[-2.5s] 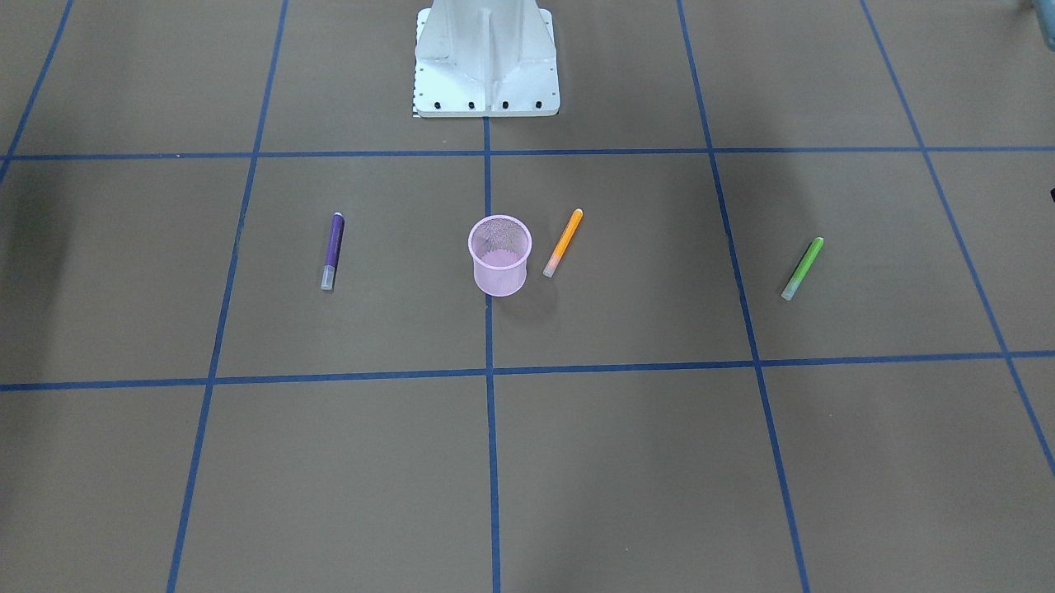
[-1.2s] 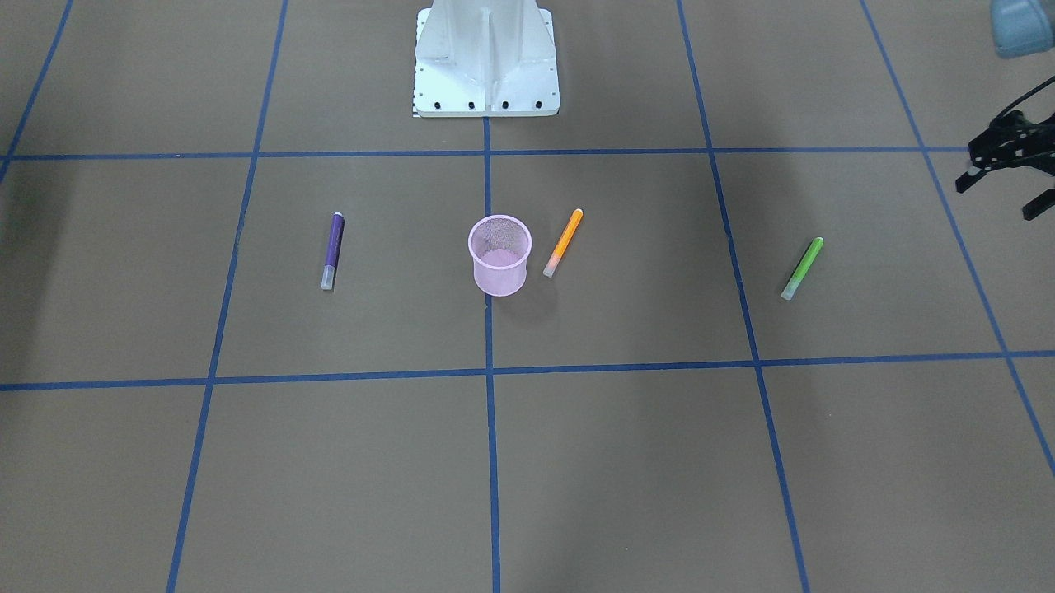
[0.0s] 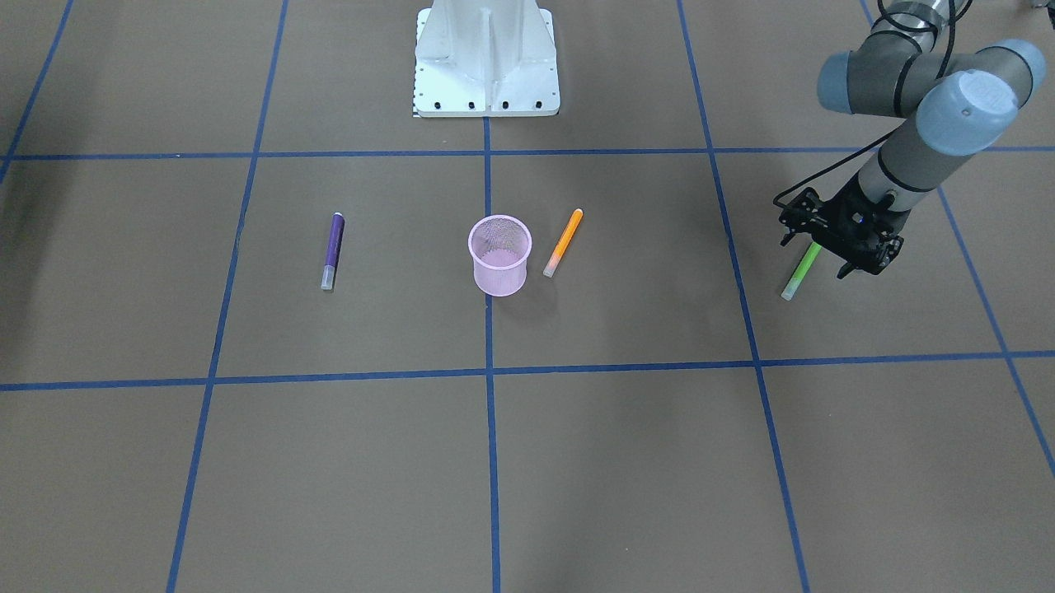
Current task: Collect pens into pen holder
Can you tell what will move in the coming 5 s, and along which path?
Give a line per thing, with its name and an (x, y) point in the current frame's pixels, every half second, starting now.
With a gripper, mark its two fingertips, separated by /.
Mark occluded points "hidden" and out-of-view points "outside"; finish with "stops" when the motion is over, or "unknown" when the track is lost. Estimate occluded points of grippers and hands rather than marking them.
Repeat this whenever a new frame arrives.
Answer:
green pen: (803, 269) (803, 269) (803, 269) (803, 269) (803, 269) (803, 269) (802, 269) (800, 272) (797, 276) (782, 279) (682, 280)
robot's left gripper: (837, 274)/(785, 244) (814, 283)/(770, 254) (804, 282)/(767, 252) (803, 281)/(770, 255) (804, 281)/(779, 261) (806, 282)/(784, 265) (807, 282)/(785, 266) (803, 279)/(790, 269) (810, 280)/(801, 274) (775, 296)/(766, 289) (677, 299)/(666, 292)

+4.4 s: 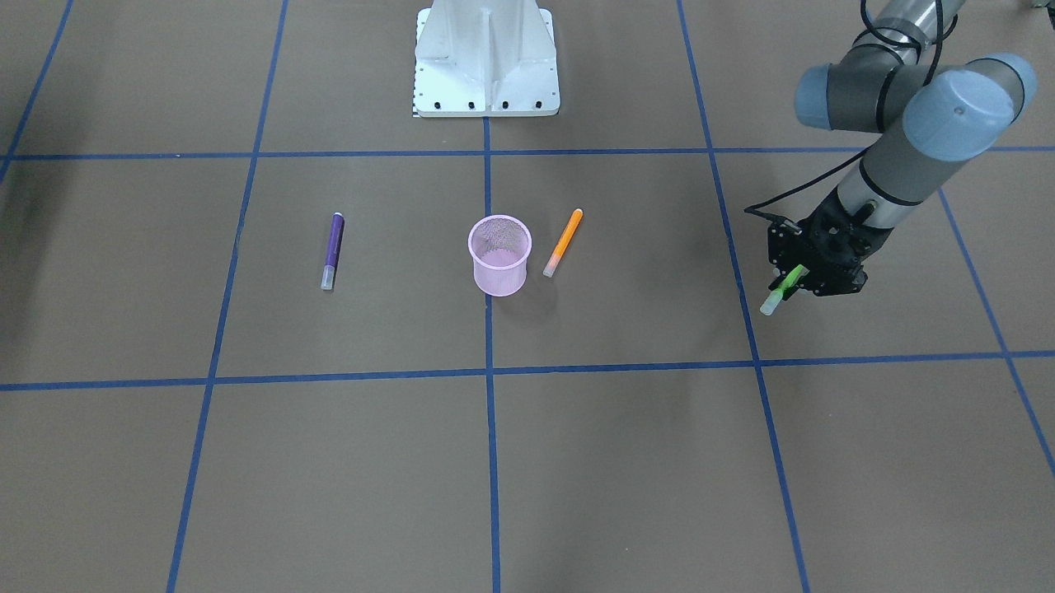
green pen: (795, 278) (695, 280) (584, 264) (521, 246) (479, 232) (486, 240) (493, 248) stops
robot's left gripper: (782, 295)/(773, 288) (690, 299)/(679, 293) (577, 281)/(566, 274) (494, 244)/(485, 237) (476, 240)/(466, 234) (481, 252)/(472, 246) (506, 255)/(469, 233) (640, 290)/(578, 262) (789, 302)/(718, 281) (823, 295)/(753, 280) (823, 294)/(753, 278)

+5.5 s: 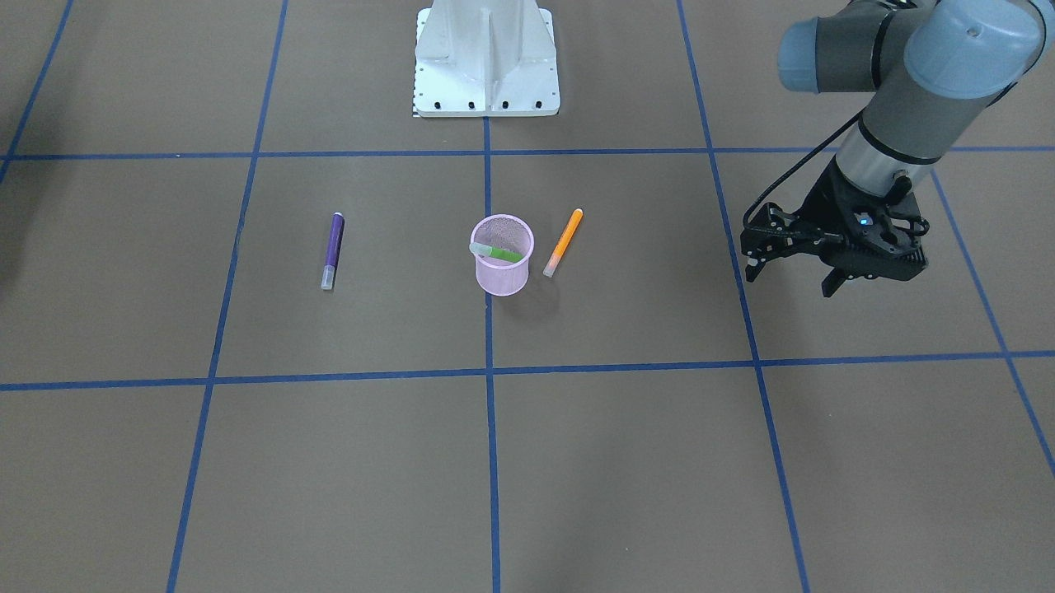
yellow pen: hidden hidden hidden hidden (22, 283) (176, 271) (330, 258) (476, 246) (488, 250) (501, 255) (504, 255)
robot's right gripper: outside outside outside outside (5, 320)/outside (260, 311)/(249, 310) (434, 271)/(421, 271) (488, 256)/(475, 258) (508, 255)/(496, 258) (511, 252)/(500, 255) (517, 245)/(475, 253)

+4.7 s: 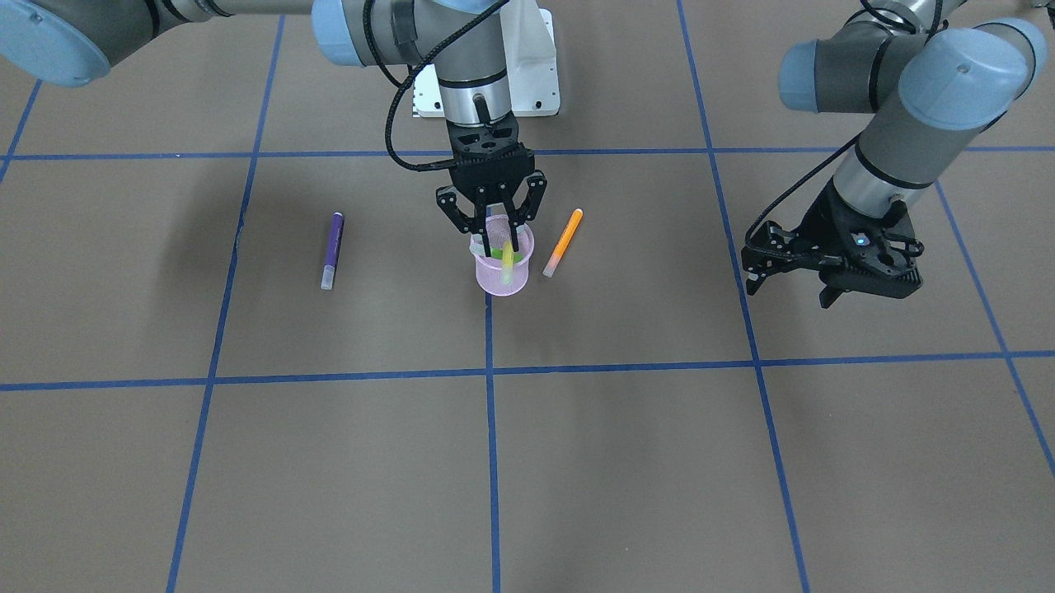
robot's left gripper: (819, 303)/(751, 290) (815, 304)/(747, 291) (776, 302)/(710, 290) (766, 302)/(699, 289) (764, 298)/(697, 286) stops
robot's right gripper: (511, 252)/(496, 255) (500, 235)/(449, 245) (414, 253)/(361, 261) (324, 283)/(279, 283) (321, 280)/(280, 278) (344, 263)/(305, 263) (338, 262)/(311, 261) (341, 262)/(316, 261) stops

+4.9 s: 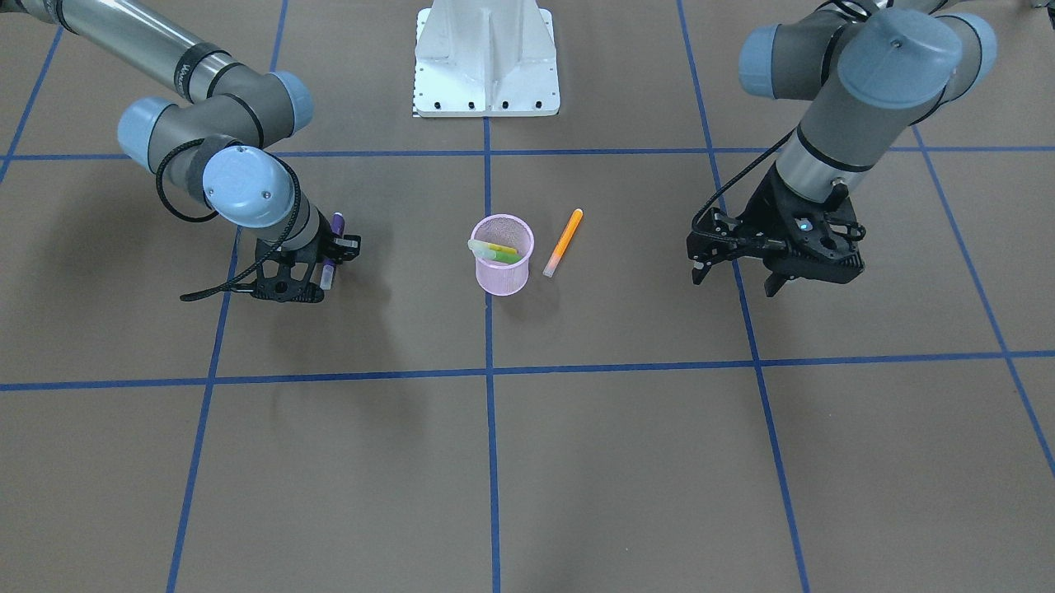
purple pen: (333, 252) (337, 247) (370, 248) (422, 251) (475, 255) (493, 255) (505, 255) stops
robot's left gripper: (764, 292)/(698, 280) (764, 290)/(697, 278) (748, 285)/(682, 270) (677, 264)/(616, 247) (673, 260)/(612, 243) (679, 252)/(618, 234) (678, 252)/(617, 234) (658, 244)/(600, 226) (623, 241)/(576, 220) (590, 251)/(545, 228) (592, 263)/(547, 241)
robot's right gripper: (342, 259)/(321, 257) (342, 255)/(332, 254) (355, 262)/(344, 262) (413, 282)/(400, 283) (489, 274)/(476, 275) (508, 258)/(496, 259) (507, 253)/(494, 254) (508, 241)/(449, 247) (389, 267)/(320, 275) (316, 280)/(244, 288) (280, 277)/(207, 285)

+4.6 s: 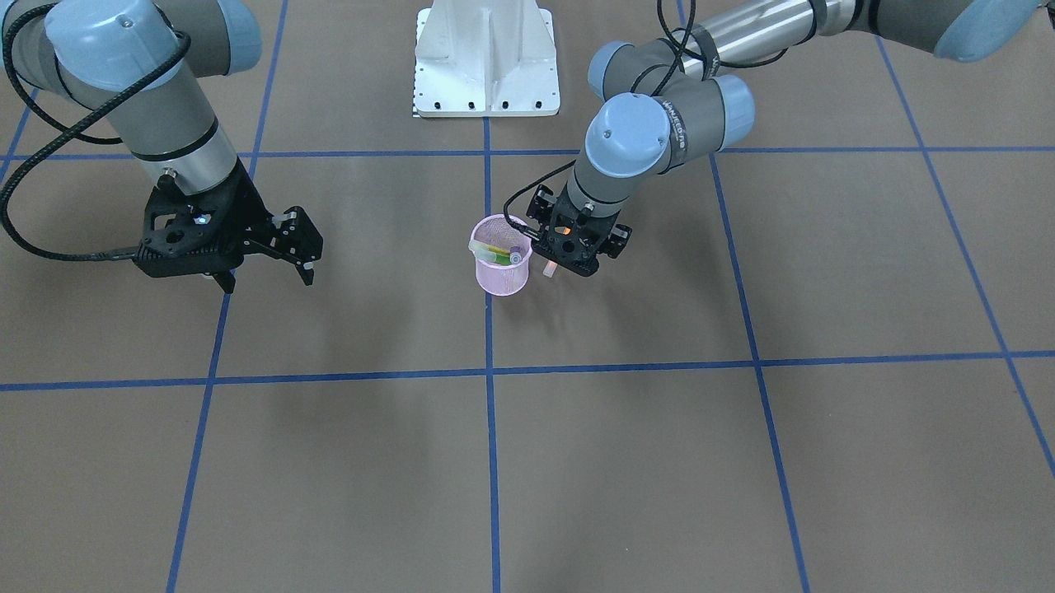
orange pen: (564, 242) (564, 242) (564, 242) (564, 242) (564, 242) (564, 242) (564, 243) (563, 236) (562, 223) (550, 214) (526, 210)
robot's left gripper: (590, 253)/(544, 230) (591, 263)/(546, 240) (586, 258)/(543, 236) (584, 255)/(542, 233) (581, 254)/(542, 234) (579, 254)/(546, 237) (573, 251)/(555, 242) (569, 248)/(560, 244) (567, 227)/(558, 223) (559, 214)/(548, 211) (523, 219)/(512, 214)
robot's right gripper: (310, 280)/(238, 288) (278, 276)/(205, 285) (272, 275)/(199, 284) (272, 275)/(199, 283) (273, 271)/(200, 280) (274, 267)/(201, 277) (270, 261)/(197, 272) (265, 257)/(191, 268) (263, 257)/(189, 268) (256, 260)/(182, 270) (243, 264)/(168, 273)

